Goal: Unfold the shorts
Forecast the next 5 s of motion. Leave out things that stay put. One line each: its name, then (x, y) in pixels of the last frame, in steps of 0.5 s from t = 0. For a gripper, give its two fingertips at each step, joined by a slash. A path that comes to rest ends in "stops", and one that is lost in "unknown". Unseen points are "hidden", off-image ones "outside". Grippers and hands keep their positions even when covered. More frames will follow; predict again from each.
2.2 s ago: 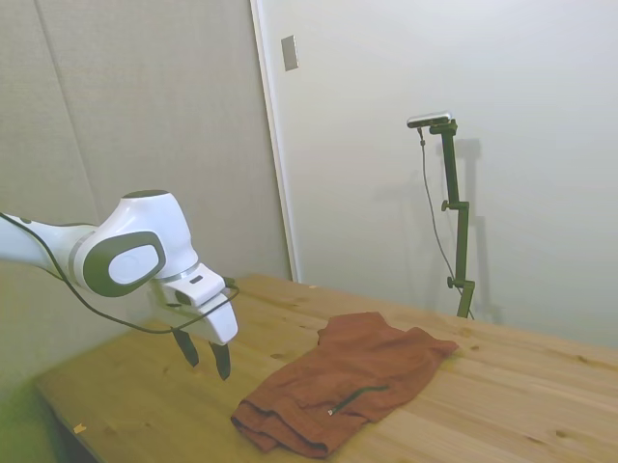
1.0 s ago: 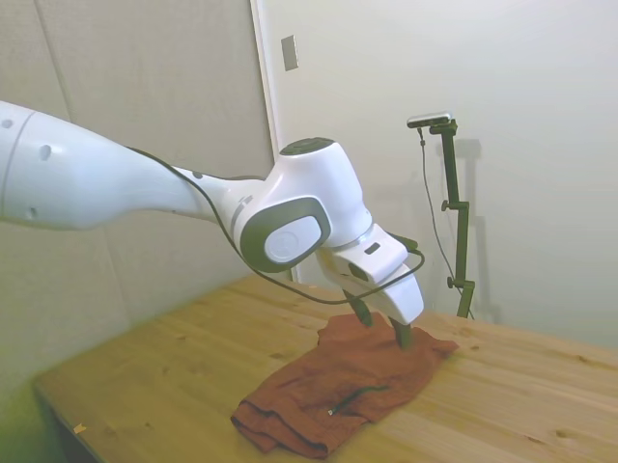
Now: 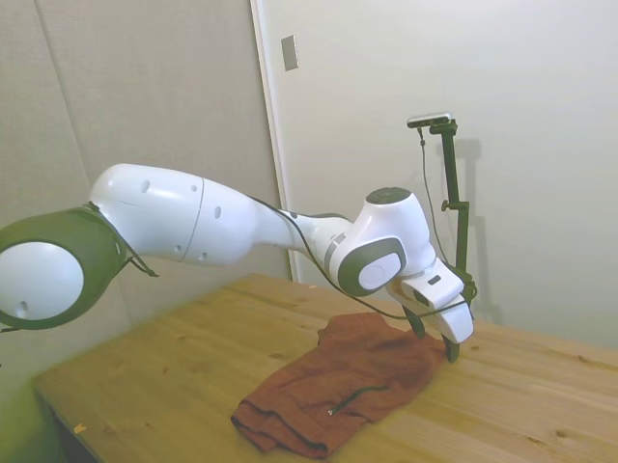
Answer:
rust-orange shorts: (342, 380) (342, 380) (342, 380) (341, 380) (341, 380) (339, 377) (338, 373) (336, 369) stops
gripper: (452, 354)/(424, 333) (448, 362)/(421, 342) (444, 366)/(420, 349) (436, 363)/(425, 355) (432, 361)/(431, 361) (434, 341)/(434, 341) (376, 280)/(376, 280) (327, 264)/(327, 264) (318, 259)/(318, 259) (309, 279)/(309, 279) (305, 289)/(304, 289)

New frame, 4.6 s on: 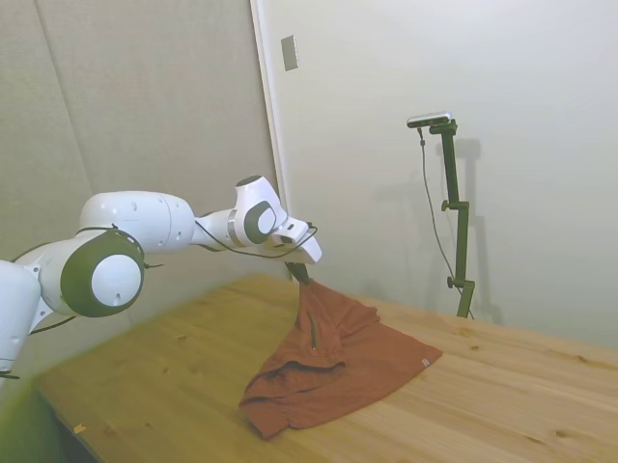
gripper: (307, 283)/(307, 283) (306, 290)/(303, 289) (323, 274)/(311, 273) (328, 289)/(305, 287) (333, 310)/(305, 303) (342, 327)/(307, 317) (355, 358)/(319, 346) (353, 368)/(318, 354) (347, 367)/(312, 354) (338, 366)/(315, 357) (331, 364)/(322, 360)

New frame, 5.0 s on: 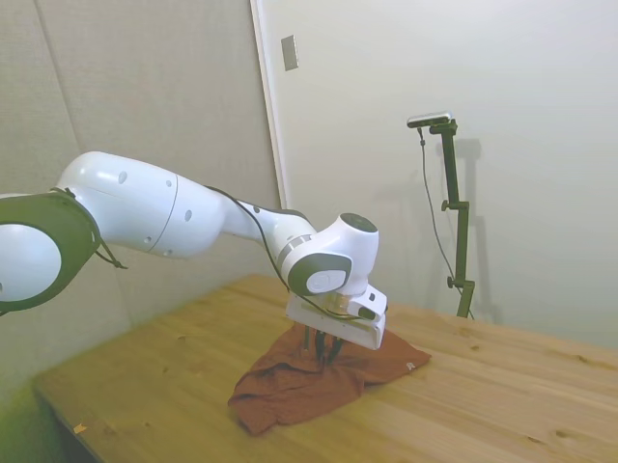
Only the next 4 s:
rust-orange shorts: (323, 365) (320, 363) (318, 361) (314, 358) (308, 356) (304, 354) (295, 352) stops
gripper: (331, 364)/(322, 360) (326, 358)/(326, 358) (303, 327)/(303, 327) (252, 303)/(252, 303) (220, 324)/(220, 324) (224, 324)/(224, 324) (208, 325)/(208, 325) (204, 331)/(203, 331) (203, 330)/(190, 333)

